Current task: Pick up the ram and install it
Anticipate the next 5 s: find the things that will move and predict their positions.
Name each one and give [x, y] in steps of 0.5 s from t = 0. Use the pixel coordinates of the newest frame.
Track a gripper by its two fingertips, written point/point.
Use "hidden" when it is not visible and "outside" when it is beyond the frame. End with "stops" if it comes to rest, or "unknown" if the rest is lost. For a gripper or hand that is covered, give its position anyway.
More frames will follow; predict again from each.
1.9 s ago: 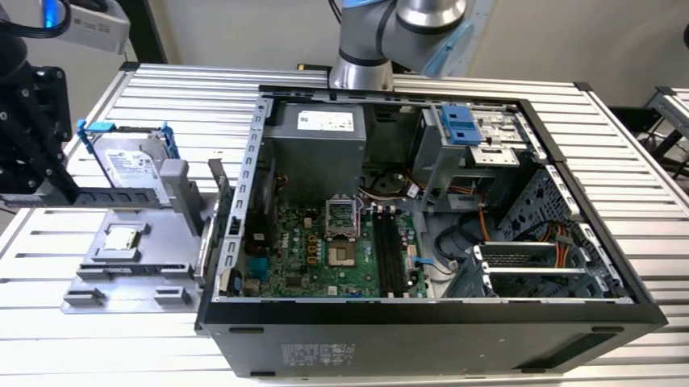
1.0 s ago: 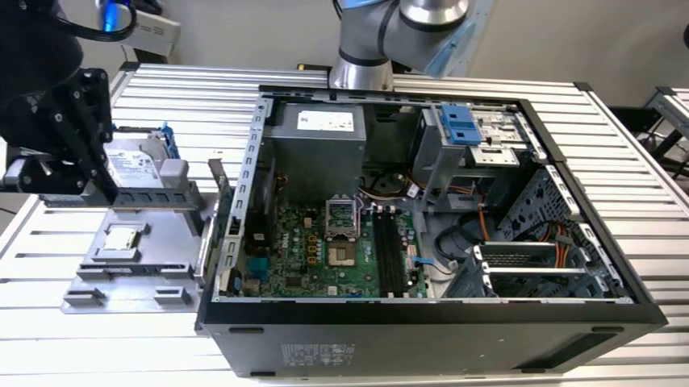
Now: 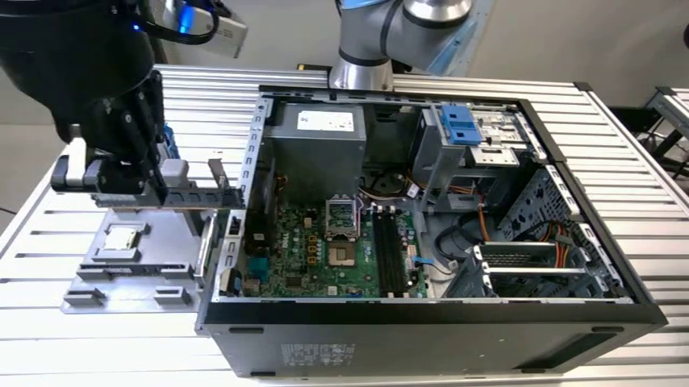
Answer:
RAM stick: [169, 198] [194, 198] [219, 198] [244, 198] [268, 197] [291, 197] [315, 197] [338, 196] [361, 196] [384, 195] [406, 195]
gripper: [160, 197]/[160, 197] [184, 197]/[184, 197] [209, 197]/[209, 197] [232, 197]/[232, 197] [255, 197]/[255, 197] [282, 197]/[282, 197] [304, 197]/[304, 197] [327, 197]/[327, 197] [347, 196]/[347, 196] [368, 196]/[368, 196] [391, 197]/[391, 197]

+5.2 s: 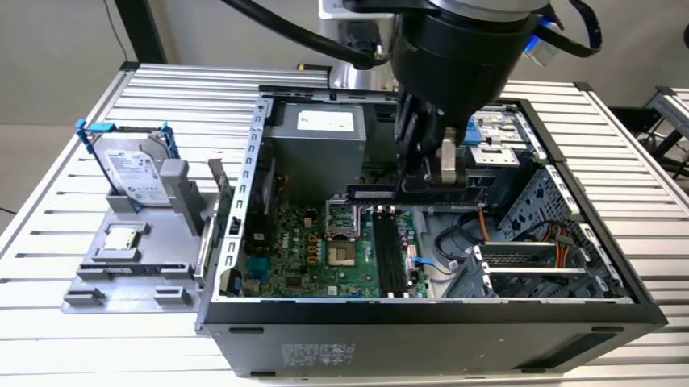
RAM stick: [416, 195] [433, 194] [445, 193] [451, 191] [449, 185] [447, 179] [445, 172] [443, 166] [441, 160] [440, 156] [439, 154]
gripper: [401, 196]/[401, 196] [419, 196]/[419, 196] [433, 195]/[433, 195] [436, 194]/[436, 194] [435, 189]/[435, 189] [432, 179]/[432, 179] [429, 171]/[429, 171] [427, 164]/[427, 164] [426, 160]/[426, 160] [426, 157]/[426, 157] [425, 152]/[425, 152]

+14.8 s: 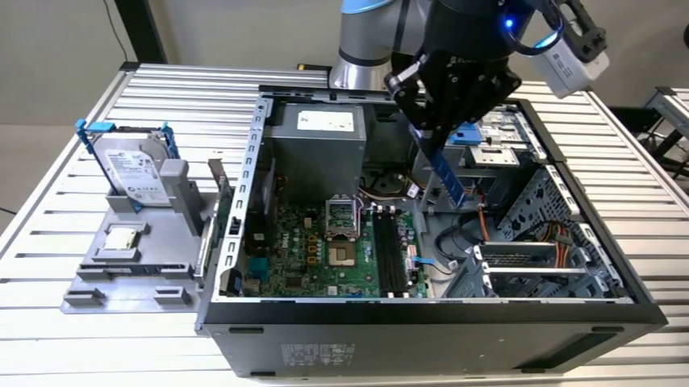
RAM stick: [438, 160] [437, 161] [435, 161] [434, 161] [434, 161] [438, 163] [443, 166] [441, 170] stops

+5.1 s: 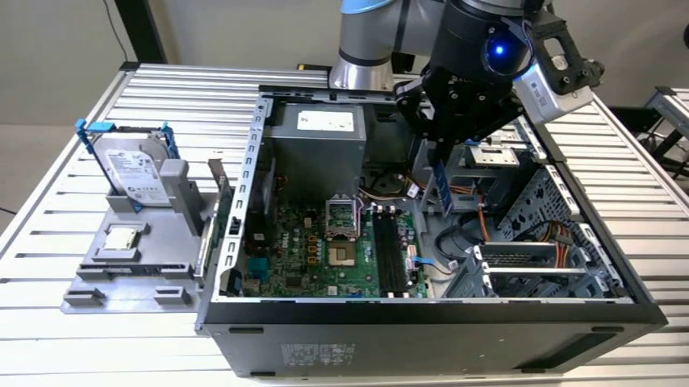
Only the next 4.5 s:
RAM stick: [438, 174] [437, 173] [436, 175] [435, 180] [434, 185] [433, 190] [431, 194] [430, 198] [429, 201] [428, 205]
gripper: [435, 162]/[435, 162] [435, 161]/[435, 161] [434, 161]/[434, 161] [434, 166]/[434, 166] [432, 172]/[432, 172] [430, 177]/[430, 177] [428, 182]/[428, 182] [426, 184]/[426, 184] [426, 186]/[426, 186] [424, 190]/[424, 190]

